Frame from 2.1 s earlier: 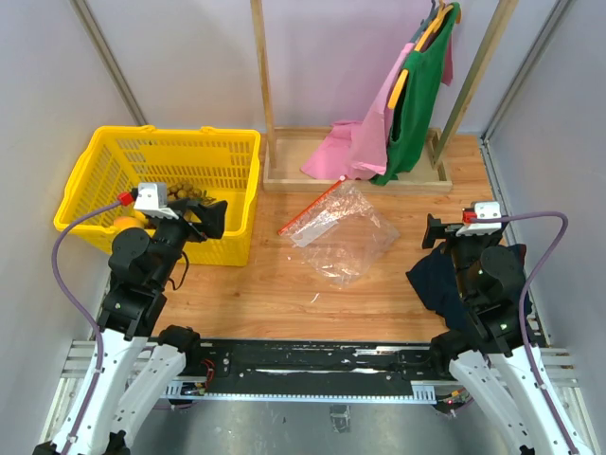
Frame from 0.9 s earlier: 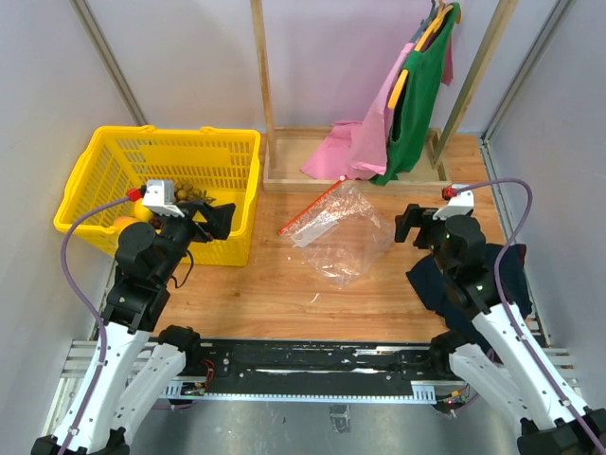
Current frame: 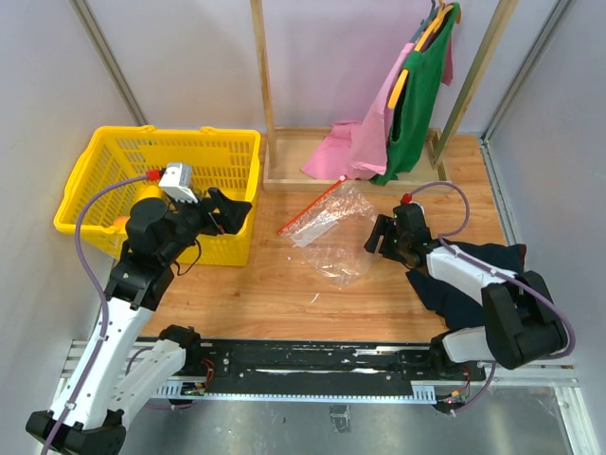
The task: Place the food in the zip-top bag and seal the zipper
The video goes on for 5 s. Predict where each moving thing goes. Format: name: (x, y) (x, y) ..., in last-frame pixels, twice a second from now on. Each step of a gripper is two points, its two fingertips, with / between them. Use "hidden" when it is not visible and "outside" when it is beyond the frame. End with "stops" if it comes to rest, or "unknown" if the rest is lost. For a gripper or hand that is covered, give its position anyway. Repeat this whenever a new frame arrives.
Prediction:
clear zip-top bag with red zipper: (340, 231) (346, 226) (355, 220) (359, 232) (360, 245) (361, 247) (362, 248) (362, 248) (366, 250) (373, 251) (376, 243)
robot's left gripper: (221, 201)/(250, 203) (228, 199)/(257, 202) (241, 190)/(268, 196) (263, 191)/(289, 199) (276, 188)/(302, 199) (275, 195)/(301, 210) (267, 193)/(294, 211) (268, 193)/(295, 210) stops
robot's right gripper: (367, 245)/(388, 252) (375, 242)/(376, 242) (379, 221)/(379, 221) (382, 229)/(382, 229) (399, 239)/(404, 239) (382, 234)/(407, 231) (333, 226)/(363, 223) (320, 223)/(350, 222) (326, 226)/(341, 225) (338, 233)/(338, 233) (342, 228)/(343, 228)

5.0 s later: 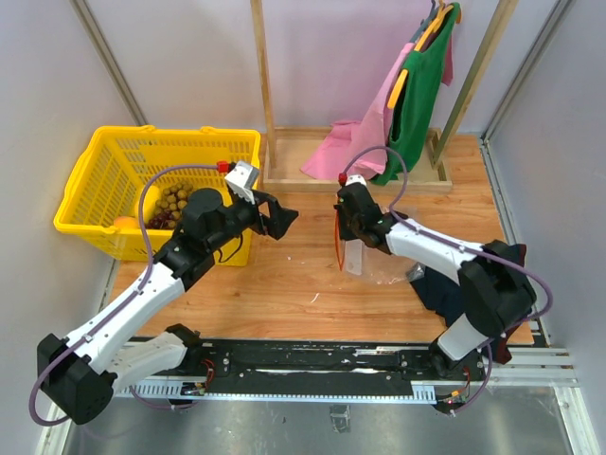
clear zip-top bag with red zipper: (376, 243) (367, 228) (366, 225) (365, 224) (364, 224) (361, 224) (353, 222) (350, 214) (348, 206) stops
robot's left gripper: (270, 197)/(298, 211) (282, 196)/(308, 200) (306, 211)/(333, 207) (320, 210)/(341, 204) (327, 210)/(336, 208) (334, 222)/(340, 221) (332, 218)/(332, 218) (324, 217)/(324, 217) (312, 217)/(312, 217) (322, 220)/(322, 220) (323, 222)/(323, 222)
robot's right gripper: (342, 228)/(343, 228) (344, 217)/(345, 217) (346, 215)/(346, 215) (345, 217)/(346, 217) (345, 218)/(346, 218) (345, 218)/(345, 218) (339, 221)/(345, 219) (358, 217)/(359, 216) (381, 199)/(382, 199) (371, 204)/(371, 203) (377, 195)/(378, 195)

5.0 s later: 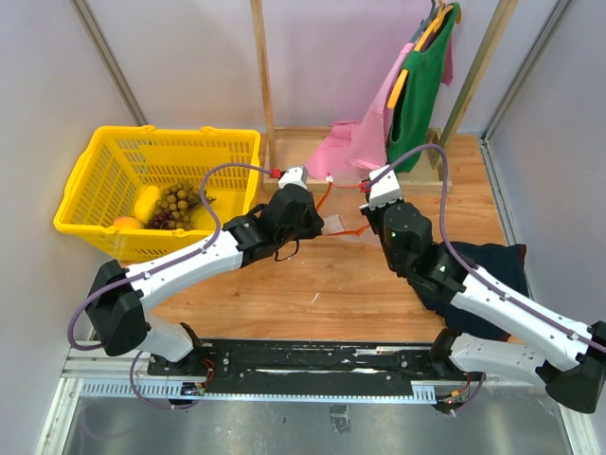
clear zip-top bag with red zipper: (349, 209) (346, 212) (344, 210) (343, 212) (343, 215) (346, 218) (351, 221) (359, 227) stops
robot's left gripper: (323, 222)/(323, 222) (322, 225)/(326, 225) (316, 218)/(336, 216) (317, 216)/(333, 214) (321, 219)/(321, 219) (320, 220)/(320, 220) (326, 231)/(328, 231) (321, 231)/(340, 230) (287, 206)/(320, 199) (214, 176)/(247, 161) (181, 179)/(214, 172)
robot's right gripper: (379, 194)/(380, 194) (369, 201)/(370, 201) (362, 206)/(363, 206) (359, 210)/(360, 209) (364, 217)/(369, 215) (381, 220)/(382, 220) (379, 218)/(380, 218) (371, 223)/(372, 223) stops

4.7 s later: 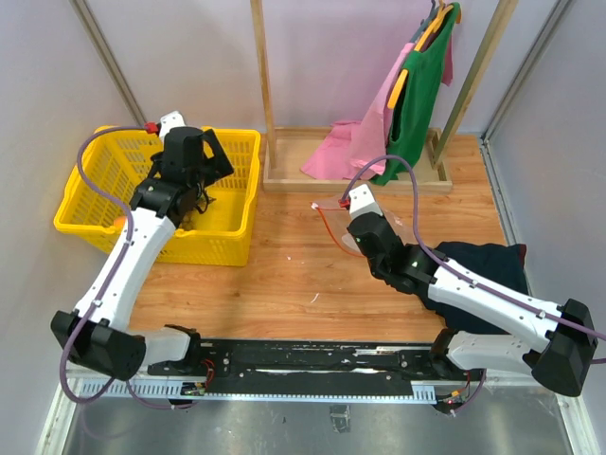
clear zip-top bag with red zipper: (361, 227) (359, 228) (358, 228) (357, 229) (357, 229) (356, 229) (353, 229) (347, 228) (340, 226) (337, 226) (343, 231)
bunch of brown longan fruit: (179, 204) (179, 204) (179, 204) (182, 204) (186, 203) (184, 197) (188, 189) (202, 173) (237, 168) (280, 189) (294, 220)
robot's left gripper: (190, 176)/(223, 161) (185, 182)/(217, 182) (196, 184)/(223, 194) (201, 188)/(222, 197) (206, 193)/(210, 195) (200, 173)/(201, 173) (197, 154)/(198, 154) (206, 136)/(207, 136) (246, 131)/(248, 132) (292, 166)/(293, 168) (310, 207)/(310, 209)
robot's right gripper: (372, 222)/(373, 222) (370, 222)/(371, 222) (367, 223)/(368, 223) (365, 224)/(366, 224) (365, 225)/(366, 224) (364, 225)/(365, 225) (363, 225)/(364, 224) (361, 224)/(362, 224) (354, 224)/(355, 223) (345, 226)/(346, 226) (344, 228)/(344, 228)

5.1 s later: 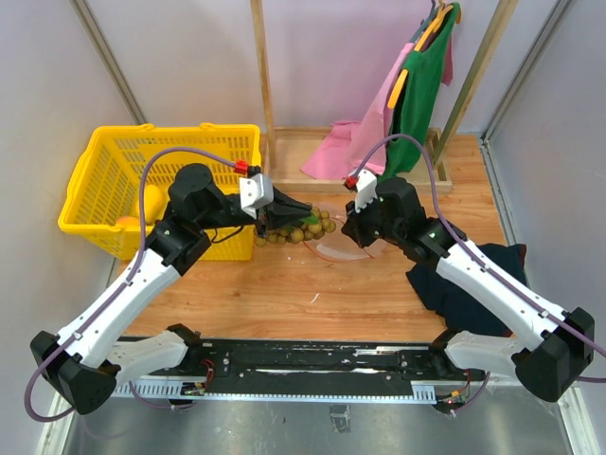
clear zip-top bag with red zipper: (345, 232) (348, 238) (341, 238) (346, 239) (354, 238) (351, 236) (343, 235) (339, 245) (343, 255) (349, 248) (355, 242)
bunch of brown longan fruit: (297, 228) (302, 243) (310, 242) (313, 242) (313, 246) (309, 247) (313, 250) (317, 253) (325, 268) (329, 259) (333, 249)
robot's left gripper: (311, 212)/(312, 213) (327, 231)/(327, 232) (331, 241)/(331, 242) (335, 245)/(335, 246) (333, 245)/(333, 246) (328, 247)/(328, 248) (336, 247)/(335, 249) (338, 249)/(338, 250) (340, 239)/(337, 256) (326, 214)/(334, 235) (299, 216)/(319, 223)
robot's right gripper: (343, 229)/(343, 229) (338, 233)/(338, 232) (335, 235)/(336, 234) (333, 235)/(334, 234) (331, 234)/(331, 233) (334, 232)/(335, 232) (328, 235)/(328, 235) (326, 235)/(327, 235) (330, 235)/(330, 235) (336, 228)/(336, 228) (345, 219)/(346, 219)

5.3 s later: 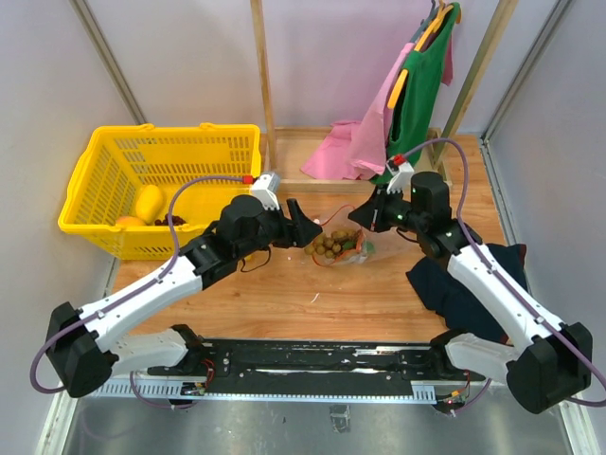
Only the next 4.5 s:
clear zip-top bag with red zipper: (358, 238) (359, 235) (360, 233) (360, 233) (360, 233) (348, 227) (342, 224) (344, 227) (349, 230) (356, 231)
bunch of brown longan fruit: (335, 244) (339, 240) (342, 238) (341, 237) (342, 237) (340, 233) (339, 231) (340, 236) (344, 240) (353, 239)
robot's left gripper: (301, 227)/(321, 228) (307, 247)/(324, 243) (311, 253)/(324, 249) (319, 251)/(327, 248) (322, 251)/(327, 249) (319, 237)/(319, 237) (322, 217)/(322, 217) (321, 217)/(321, 217) (320, 219)/(320, 219) (319, 226)/(321, 226)
robot's right gripper: (350, 215)/(350, 215) (355, 211)/(356, 211) (356, 210)/(356, 210) (355, 211)/(355, 211) (353, 211)/(354, 211) (359, 220)/(360, 220) (360, 228)/(360, 227) (367, 207)/(368, 207) (384, 214)/(385, 214) (385, 211)/(386, 211)

